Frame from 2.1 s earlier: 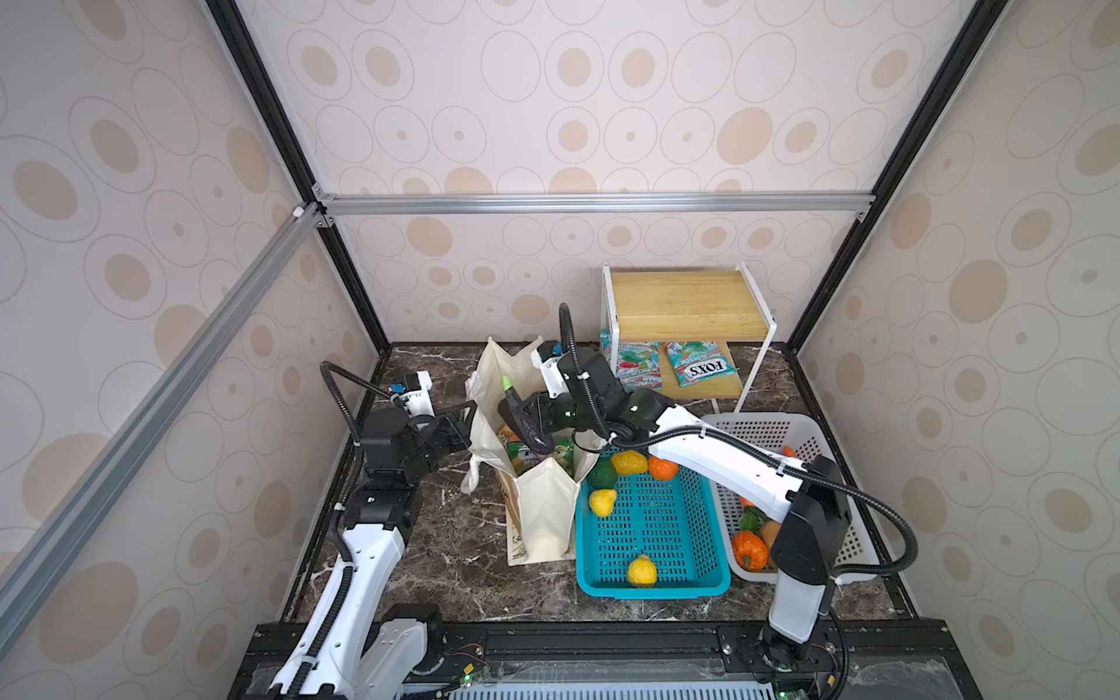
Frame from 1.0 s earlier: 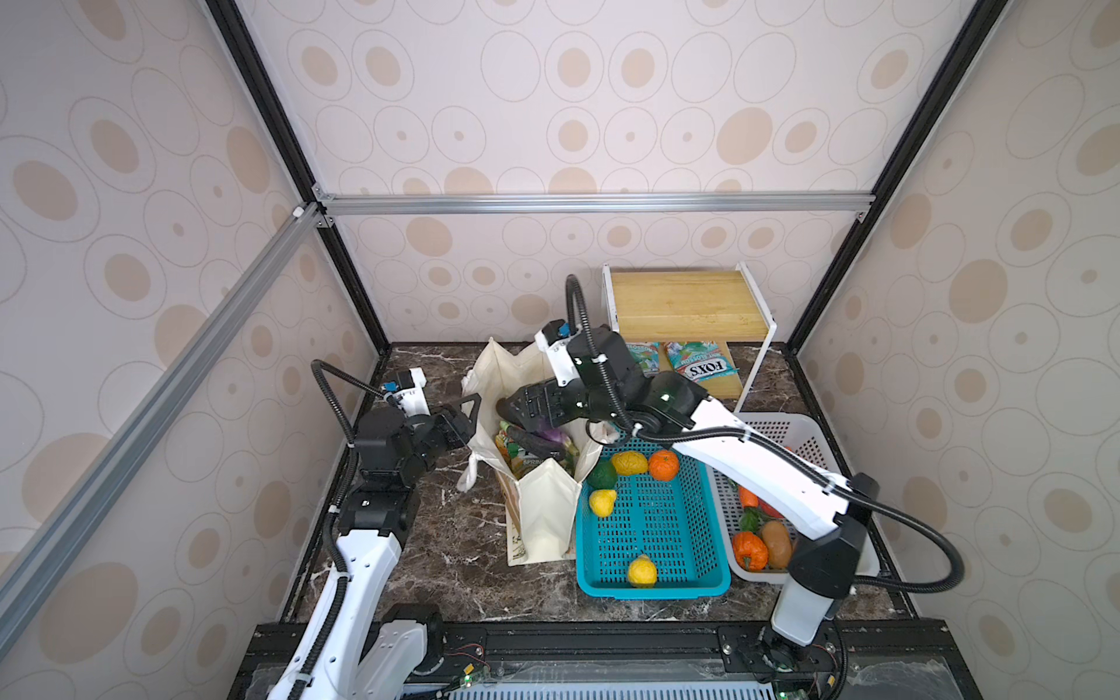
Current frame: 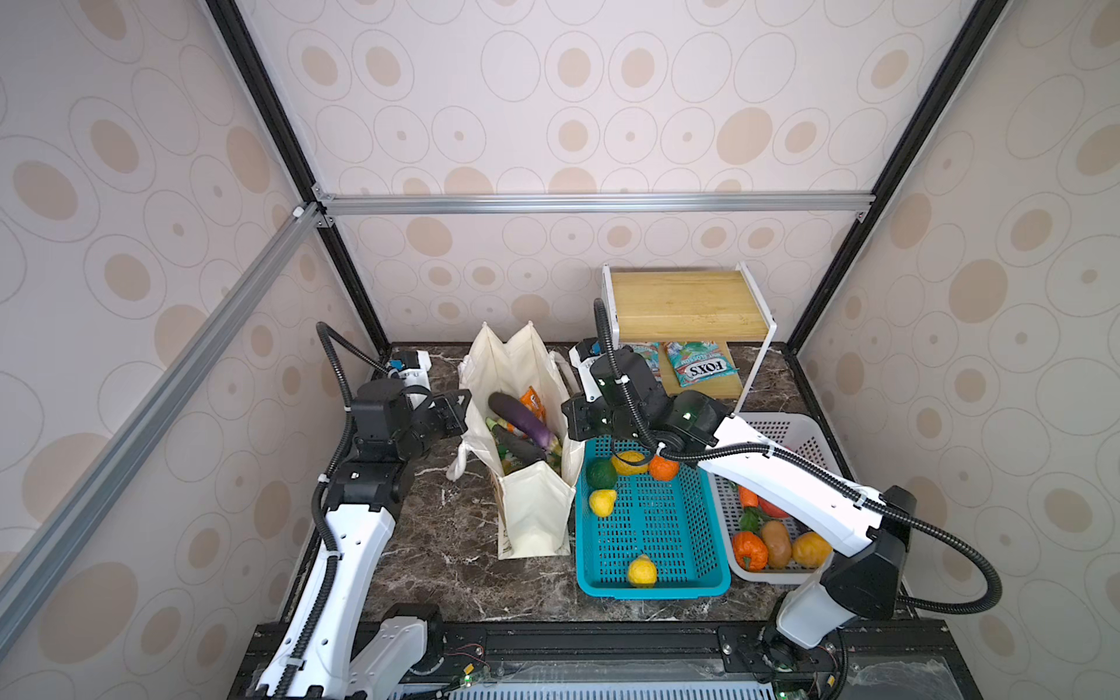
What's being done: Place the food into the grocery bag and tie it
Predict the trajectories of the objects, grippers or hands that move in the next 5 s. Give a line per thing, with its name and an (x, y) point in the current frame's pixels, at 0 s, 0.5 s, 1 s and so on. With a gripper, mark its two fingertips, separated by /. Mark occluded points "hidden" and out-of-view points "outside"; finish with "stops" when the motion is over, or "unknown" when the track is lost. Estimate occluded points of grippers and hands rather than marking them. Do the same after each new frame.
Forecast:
robot's left gripper: (469, 392)/(469, 392) (478, 390)/(479, 390) (415, 390)/(445, 363) (406, 469)/(396, 425) (454, 471)/(440, 435) (423, 431)/(422, 430) (421, 406)/(422, 405) (422, 404)/(422, 403) (421, 403)/(422, 402) (431, 386)/(432, 385) (478, 376)/(480, 375)
robot's right gripper: (564, 406)/(564, 406) (550, 406)/(550, 406) (554, 407)/(554, 407) (547, 409)/(576, 405) (584, 397)/(623, 397) (620, 412)/(650, 436) (583, 415)/(597, 450) (561, 405)/(565, 438) (567, 418)/(568, 424) (564, 395)/(572, 396) (549, 405)/(557, 401)

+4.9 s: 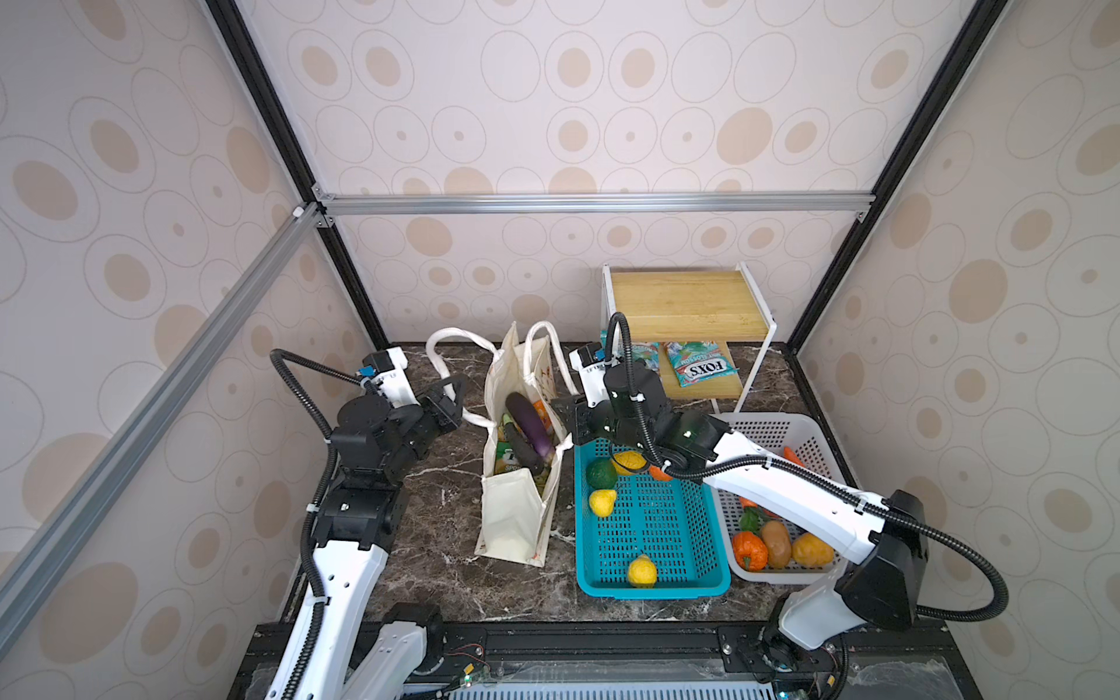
robot's left gripper: (464, 379)/(467, 377) (540, 377)/(544, 377) (536, 382)/(553, 382) (521, 365)/(553, 365) (522, 363)/(550, 365) (497, 362)/(553, 369) (540, 380)/(563, 388) (497, 363)/(558, 375) (467, 353)/(509, 337) (492, 366)/(511, 344) (506, 353)/(510, 348)
robot's right gripper: (552, 406)/(560, 403) (533, 413)/(540, 407) (526, 415)/(532, 410) (517, 413)/(522, 409) (514, 402)/(519, 398) (511, 400)/(516, 397) (510, 398)/(515, 395) (510, 399)/(514, 396) (517, 399)/(521, 395) stops

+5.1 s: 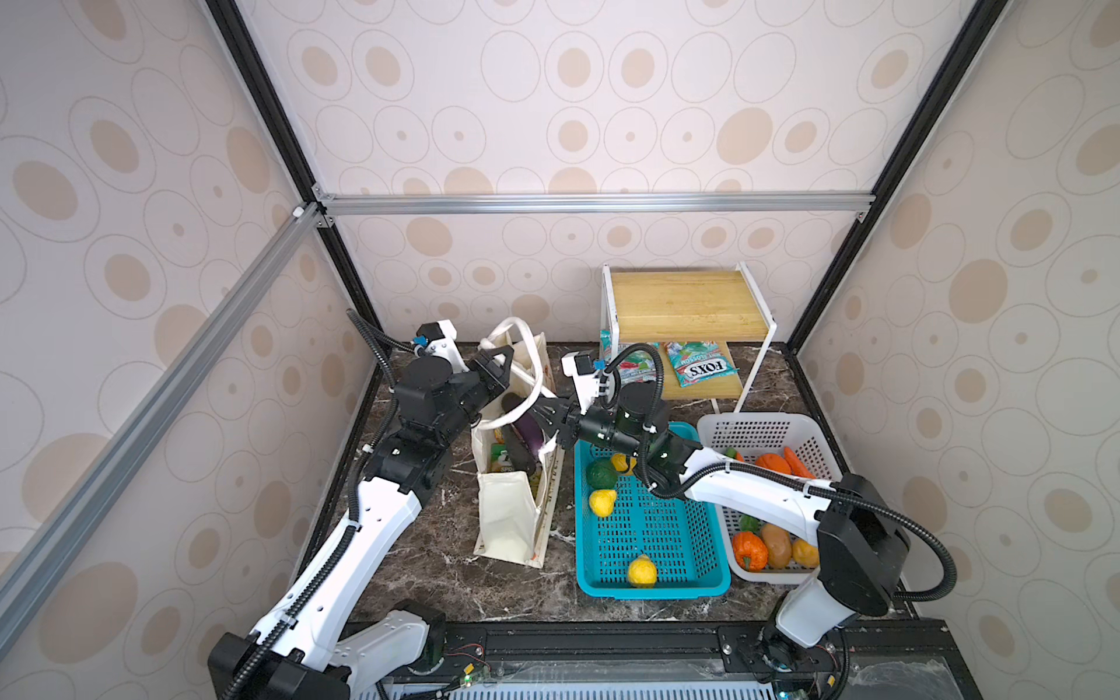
cream canvas grocery bag: (518, 448) (524, 457) (527, 462) (527, 462) (526, 462) (523, 462) (520, 465) (516, 471) (513, 473) (511, 473) (506, 456)
robot's left gripper: (508, 349)/(509, 349) (506, 344)/(507, 343) (506, 344)/(506, 343) (506, 347)/(507, 346) (506, 349)/(507, 348) (502, 351)/(502, 351) (496, 355)/(497, 354) (493, 359)/(494, 358) (488, 360)/(489, 359) (476, 360)/(477, 359) (440, 359)/(441, 358)
robot's right gripper: (522, 406)/(527, 402) (541, 410)/(554, 391) (573, 393)/(582, 386) (553, 429)/(561, 414) (533, 427)/(536, 407) (507, 436)/(510, 414) (493, 451)/(493, 419) (476, 459)/(473, 434) (466, 455)/(465, 452) (479, 455)/(479, 453) (504, 421)/(505, 421)

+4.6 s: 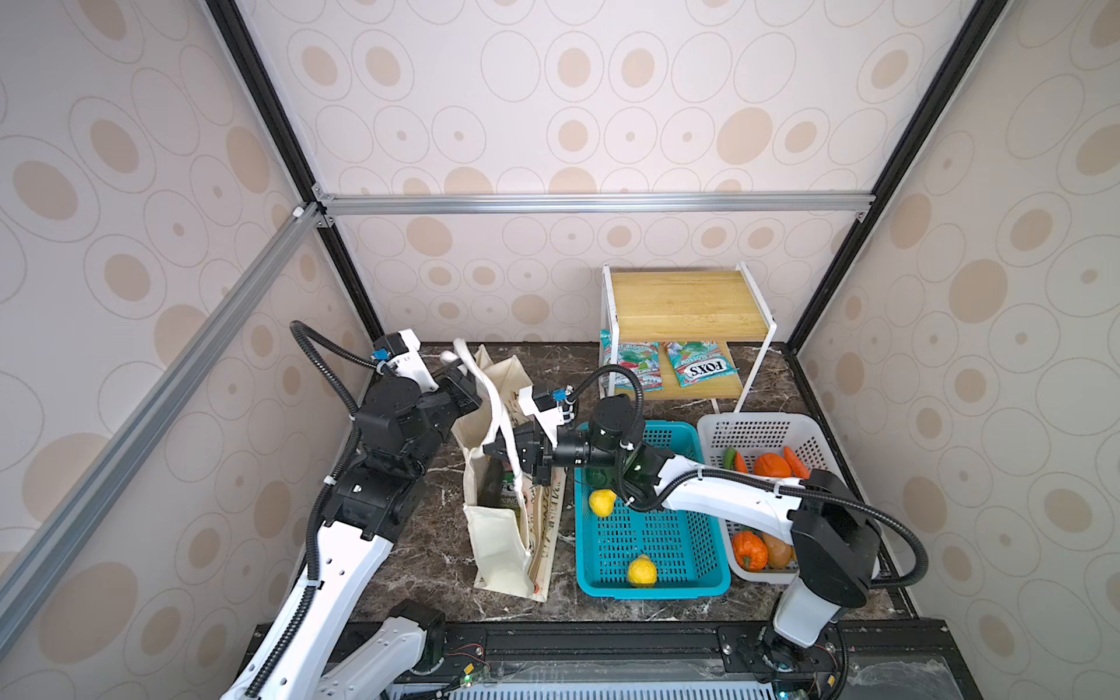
cream canvas grocery bag: (511, 473) (505, 453) (499, 437) (490, 428) (485, 422) (486, 417) (489, 407) stops
robot's left gripper: (469, 358)/(470, 357) (432, 356)/(434, 356) (398, 354)/(398, 353) (378, 373)/(379, 372) (374, 384)/(375, 383) (378, 387)/(379, 386) (393, 382)/(394, 381) (379, 392)/(402, 364) (352, 381)/(387, 352) (372, 426)/(409, 403) (431, 460)/(469, 442)
robot's right gripper: (484, 449)/(484, 448) (510, 411)/(511, 411) (538, 373)/(539, 373) (531, 354)/(532, 354) (531, 355)/(531, 355) (530, 345)/(530, 345) (532, 335)/(533, 334) (554, 319)/(574, 314) (538, 320)/(570, 305) (637, 400)/(682, 379) (743, 445)/(791, 453)

